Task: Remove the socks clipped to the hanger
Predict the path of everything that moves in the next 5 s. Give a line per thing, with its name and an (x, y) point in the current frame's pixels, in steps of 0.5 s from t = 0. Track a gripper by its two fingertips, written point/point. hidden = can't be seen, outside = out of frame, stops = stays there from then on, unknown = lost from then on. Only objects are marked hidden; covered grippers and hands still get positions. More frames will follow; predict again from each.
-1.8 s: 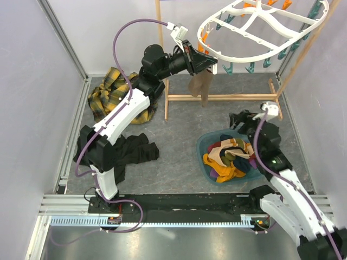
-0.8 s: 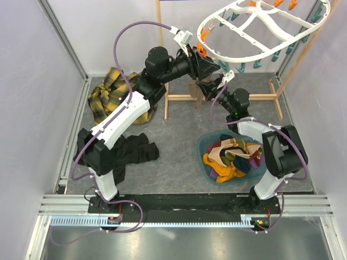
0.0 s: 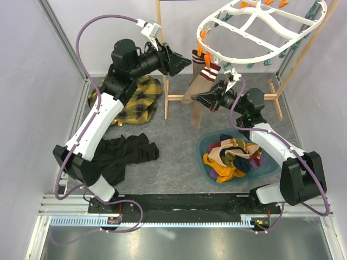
tan sock with striped cuff: (200, 92) (201, 93) (201, 94) (201, 95) (203, 105) (215, 125) (231, 145) (235, 151) stops
tan sock with striped cuff: (196, 73) (196, 78) (196, 76) (195, 77) (197, 80) (200, 80) (198, 77) (191, 79) (196, 74) (191, 67) (194, 70)
robot's left gripper: (183, 56)/(191, 61) (200, 57)/(205, 64) (208, 54)/(212, 62) (212, 53)/(214, 60) (215, 55)/(215, 55) (215, 54)/(215, 54) (213, 55)/(214, 56) (206, 61)/(211, 65) (199, 66)/(207, 74) (173, 79)/(186, 89) (154, 97)/(169, 107)
robot's right gripper: (192, 97)/(192, 97) (194, 99)/(194, 99) (194, 101)/(194, 101) (193, 103)/(193, 102) (194, 103)/(194, 103) (218, 111)/(218, 111) (233, 143)/(236, 146) (244, 145)/(253, 156) (242, 128)/(253, 137) (218, 122)/(229, 124) (202, 90)/(216, 84)

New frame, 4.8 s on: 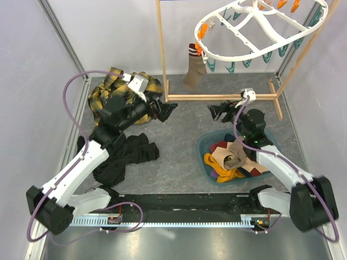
tan sock with striped cuff: (194, 67) (195, 72) (196, 72) (192, 78) (193, 90) (195, 97) (197, 100) (197, 100) (197, 100) (195, 112) (200, 121)
white oval clip hanger: (261, 27) (261, 28) (261, 28) (260, 28) (256, 28) (254, 28) stops
robot's left gripper: (162, 93)/(177, 103) (151, 96)/(167, 106) (152, 97)/(167, 107) (153, 98)/(168, 107) (156, 94)/(171, 101) (180, 60)/(191, 69) (197, 59)/(205, 66) (203, 54)/(211, 60) (208, 56)/(215, 62) (213, 55)/(213, 55) (208, 58)/(213, 61)
robot's right gripper: (209, 105)/(221, 104) (199, 76)/(214, 69) (189, 71)/(201, 66) (189, 78)/(189, 78) (189, 92)/(189, 92) (194, 96)/(194, 96) (193, 102)/(193, 102) (193, 103)/(193, 102) (193, 103)/(193, 103) (193, 103)/(193, 103) (197, 103)/(197, 103)

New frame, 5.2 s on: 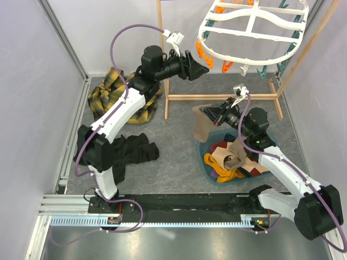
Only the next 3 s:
tan sock with striped cuff: (237, 153) (237, 153) (237, 156) (237, 157) (237, 157) (236, 161) (236, 161)
tan sock with striped cuff: (203, 122) (231, 136) (240, 149) (240, 153) (240, 153) (242, 157) (245, 155)
robot's left gripper: (200, 66)/(208, 69) (169, 79)/(185, 85) (155, 96)/(171, 104) (152, 95)/(169, 103) (152, 95)/(169, 103) (154, 96)/(170, 104) (163, 101)/(175, 115)
robot's right gripper: (201, 108)/(201, 108) (228, 115)/(228, 115) (244, 134)/(244, 134) (245, 141)/(252, 148) (246, 136)/(247, 137) (240, 141)/(244, 144) (230, 112)/(249, 115)

